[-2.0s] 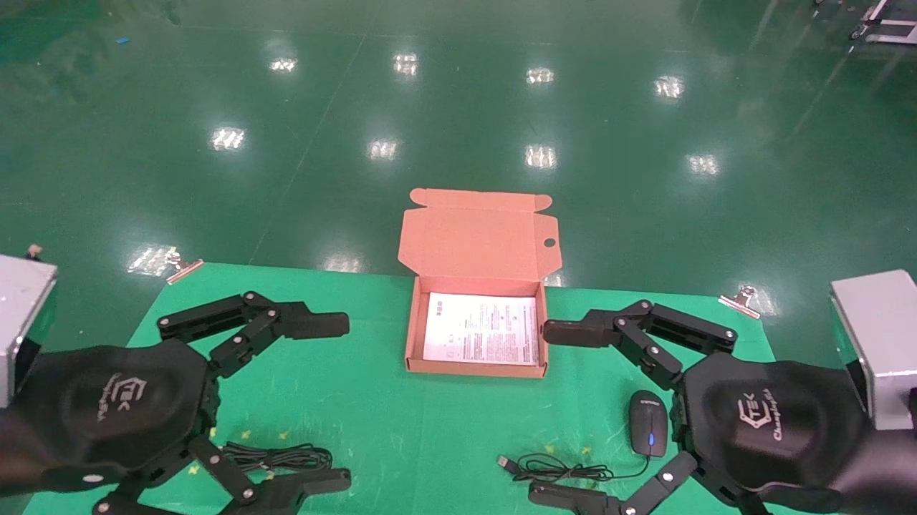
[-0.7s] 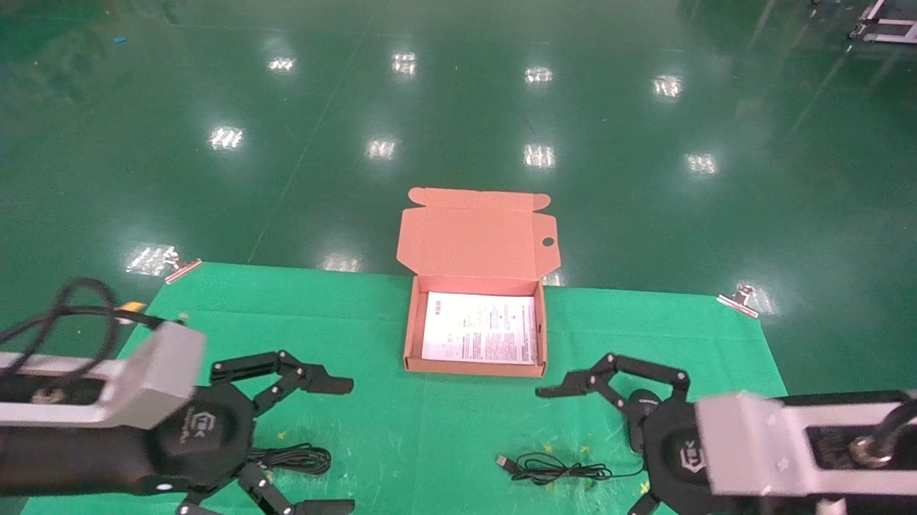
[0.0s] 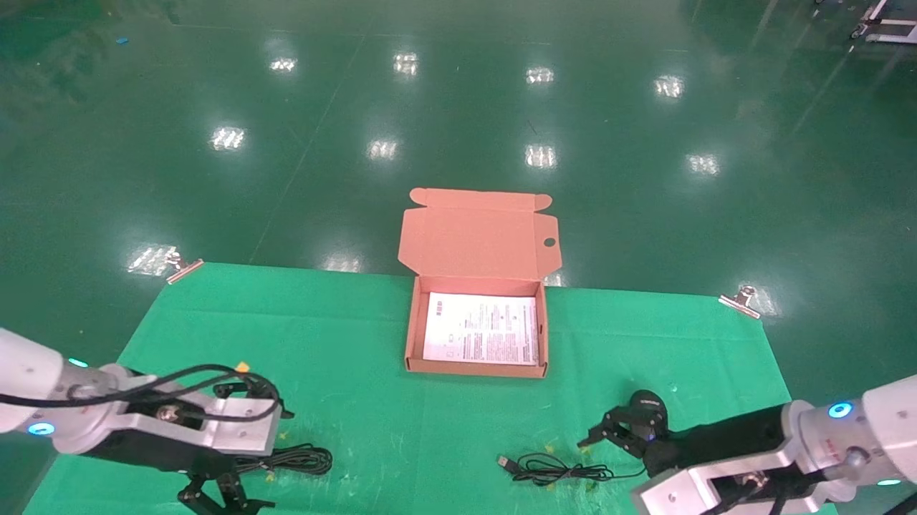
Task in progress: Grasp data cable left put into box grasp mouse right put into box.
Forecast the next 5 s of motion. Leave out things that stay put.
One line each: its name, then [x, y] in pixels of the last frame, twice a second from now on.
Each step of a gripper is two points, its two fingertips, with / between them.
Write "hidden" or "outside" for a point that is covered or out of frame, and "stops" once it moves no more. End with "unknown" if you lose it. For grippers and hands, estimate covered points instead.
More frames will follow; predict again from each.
coiled black data cable: [272, 459] [272, 459] [272, 459] [272, 459] [273, 459] [274, 453] [275, 445] [273, 412] [279, 256] [316, 151] [315, 147]
black wired mouse: [645, 426] [645, 426] [645, 426] [645, 426] [645, 426] [645, 426] [645, 426] [646, 404] [615, 284] [510, 189] [470, 199]
robot's left gripper: [272, 508]/[290, 437] [253, 501]/[270, 438] [258, 491]/[267, 433] [268, 478]/[268, 424] [271, 474]/[270, 424] [273, 468]/[272, 434] [274, 458]/[274, 445] [266, 419]/[266, 412] [272, 267]/[271, 260] [302, 155]/[300, 148] [302, 150]/[300, 143]
robot's right gripper: outside/[588, 453] [634, 504]/[598, 446] [620, 501]/[589, 445] [612, 501]/[583, 447] [610, 498]/[584, 449] [602, 490]/[586, 458] [595, 480]/[589, 469] [605, 429]/[604, 425] [603, 238]/[603, 234] [508, 114]/[508, 110] [471, 118]/[472, 114]

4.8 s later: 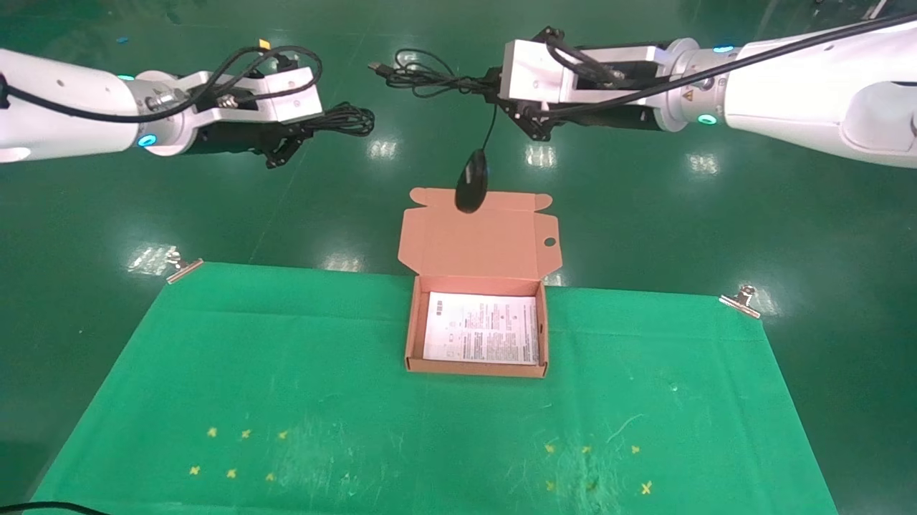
coiled black data cable: [321, 124] [307, 180] [288, 205] [289, 205] [290, 207] [324, 220] [414, 241] [452, 269] [470, 283] [461, 312] [463, 313]
black wired mouse: [471, 177] [468, 230] [469, 281] [447, 326] [448, 338] [458, 343] stops
robot's left gripper: [304, 138]/[302, 131] [293, 185]/[291, 178] [277, 211]/[275, 204] [276, 212]/[274, 205] [276, 212]/[275, 205] [319, 225]/[318, 218] [402, 246]/[401, 239] [448, 273]/[447, 266] [463, 280]/[463, 273] [447, 255]/[446, 239] [419, 203]/[411, 165]
robot's right gripper: [480, 104]/[480, 100] [463, 158]/[463, 154] [449, 229]/[449, 225] [443, 273]/[443, 270] [464, 295]/[465, 291] [489, 271]/[493, 258] [577, 269]/[588, 234] [628, 297]/[645, 244] [641, 313]/[658, 257] [646, 297]/[663, 240] [656, 272]/[673, 212]

